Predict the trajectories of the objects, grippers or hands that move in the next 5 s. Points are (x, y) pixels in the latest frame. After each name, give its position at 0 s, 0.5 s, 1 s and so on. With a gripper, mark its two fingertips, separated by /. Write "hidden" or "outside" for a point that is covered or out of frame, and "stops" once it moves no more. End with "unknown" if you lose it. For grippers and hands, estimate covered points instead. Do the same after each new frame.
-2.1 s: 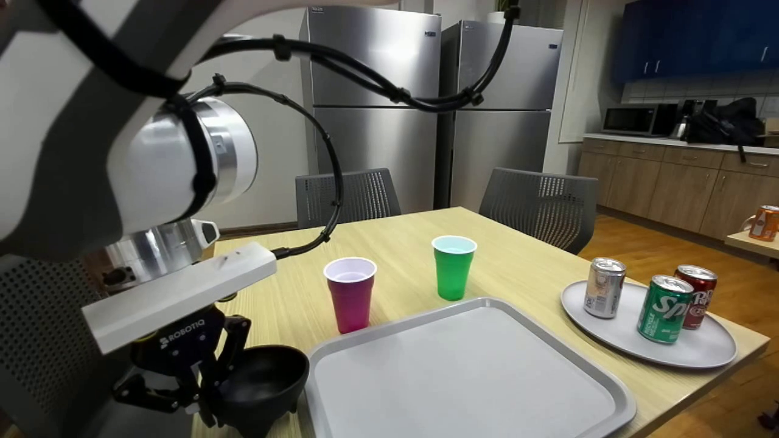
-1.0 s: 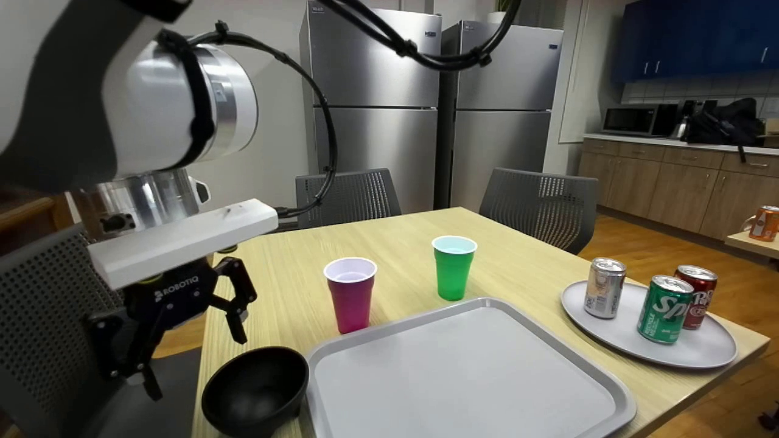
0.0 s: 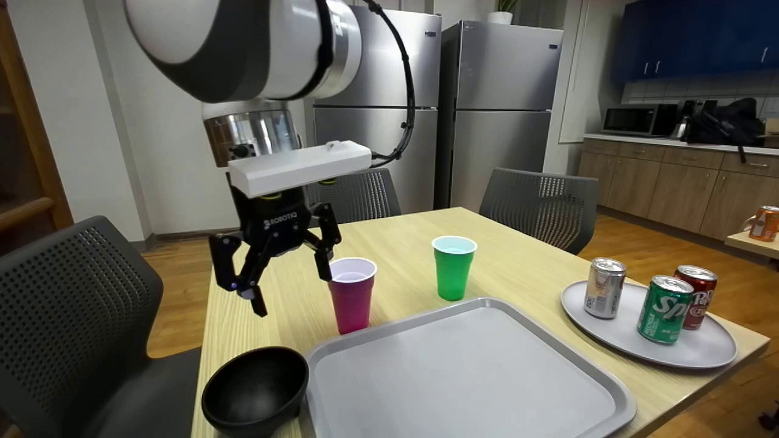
gripper: (322, 280)/(265, 312) (377, 265)/(325, 290) (442, 255)/(398, 274) (504, 246)/(462, 262) (518, 245)/(477, 259) (523, 240)/(483, 255) (541, 219)/(508, 234) (562, 207)/(536, 221) (584, 205)/(561, 216) (602, 213)/(579, 225) (610, 233)/(585, 246)

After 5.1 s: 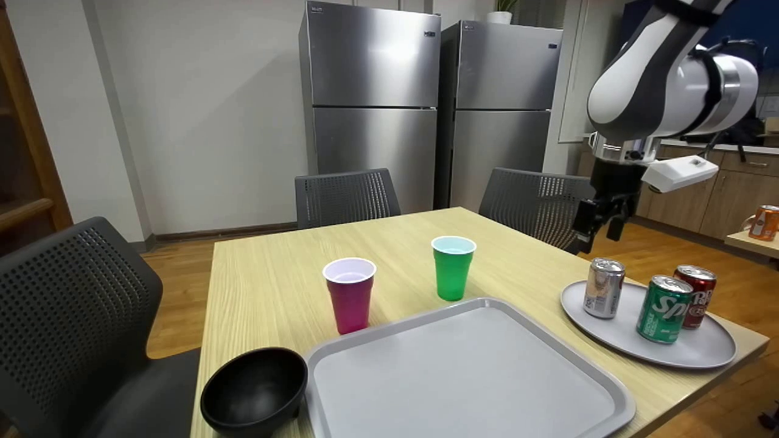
silver soda can: (604, 288) (604, 288) (604, 288) (604, 288) (604, 288) (604, 288) (600, 283) (592, 274) (584, 265) (562, 254) (526, 255)
gripper: (611, 239)/(587, 252) (615, 253)/(590, 267) (617, 260)/(592, 274) (621, 265)/(597, 280) (623, 273)/(599, 288) (623, 271)/(598, 287) (619, 274)/(599, 286) (615, 275)/(599, 286) (598, 260)/(582, 270) (573, 241)/(556, 251) (539, 243)/(521, 253)

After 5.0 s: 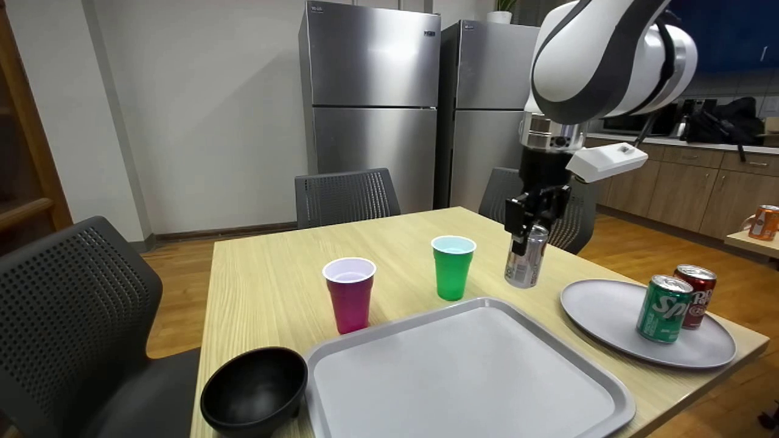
silver soda can: (526, 255) (493, 261) (470, 282) (448, 303) (432, 323) (429, 341) (429, 348) stops
gripper: (539, 243)/(521, 253) (505, 248)/(485, 260) (479, 256)/(459, 270) (457, 272)/(437, 288) (445, 308)/(426, 329) (440, 323)/(423, 347) (440, 323)/(424, 348) (441, 325)/(425, 351) (439, 308)/(416, 344) (428, 267)/(403, 298) (439, 222)/(410, 246)

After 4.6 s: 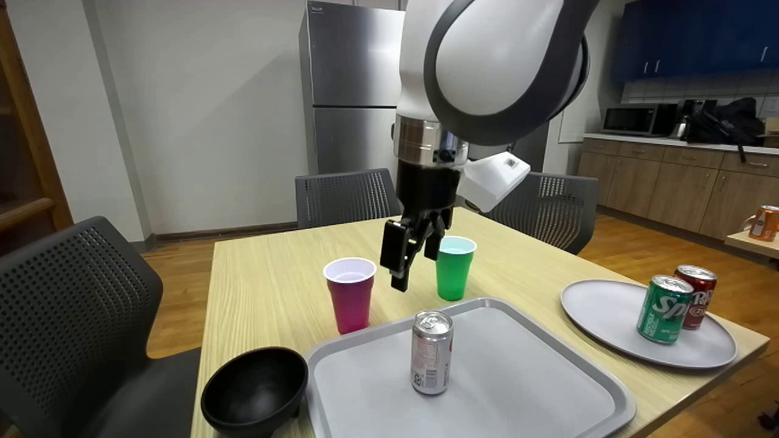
gripper: (427, 258)/(401, 287) (445, 216)/(416, 238) (480, 202)/(447, 220) (520, 199)/(483, 215) (557, 198)/(517, 213) (593, 201)/(549, 214) (635, 218)/(585, 227) (649, 222)/(597, 229) (648, 222)/(597, 229) (654, 227)/(602, 233) (683, 241)/(626, 245)

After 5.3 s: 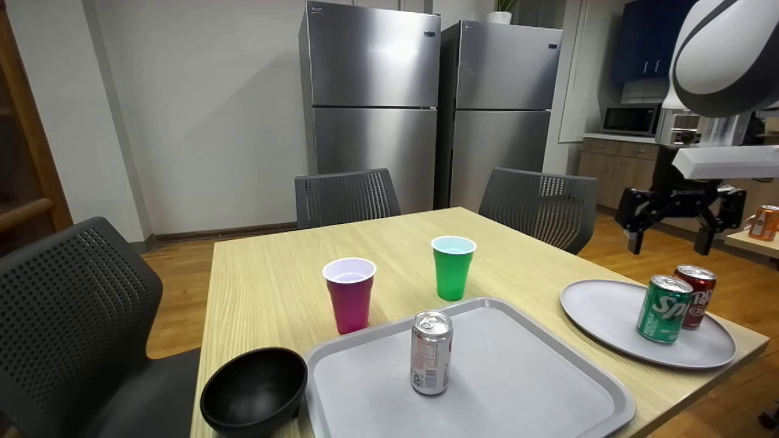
green Sprite can: (665, 309) (665, 309) (665, 309) (665, 309) (665, 309) (664, 309) (660, 307) (652, 303) (626, 286) (579, 275) (542, 275)
gripper: (697, 251)/(637, 252) (718, 260)/(655, 259) (718, 279)/(655, 278) (709, 288)/(650, 288) (697, 294)/(640, 295) (684, 300)/(642, 300) (682, 300)/(644, 301) (673, 298)/(636, 300) (647, 278)/(612, 280) (595, 266)/(562, 267) (555, 265)/(522, 266)

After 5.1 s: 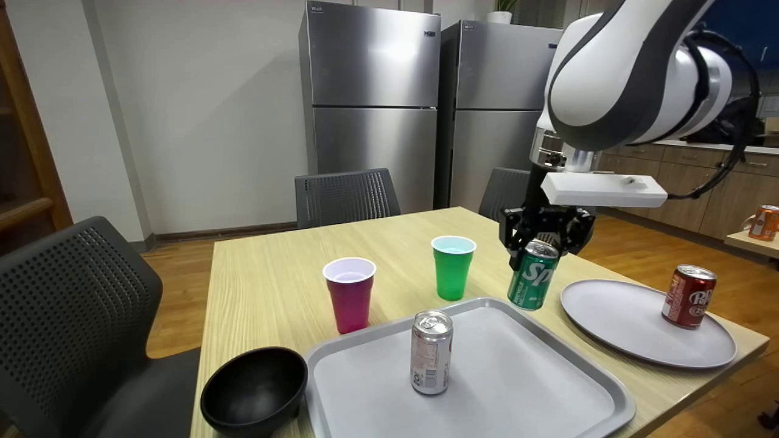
green Sprite can: (533, 275) (515, 291) (495, 302) (481, 309) stops
gripper: (548, 267)/(516, 268) (530, 281)/(499, 285) (507, 290)/(476, 294) (495, 298)/(464, 303) (496, 290)/(453, 297) (496, 259)/(451, 265) (520, 238)/(475, 244) (561, 226)/(517, 233) (613, 219)/(569, 226) (673, 219)/(624, 224) (717, 226)/(663, 229)

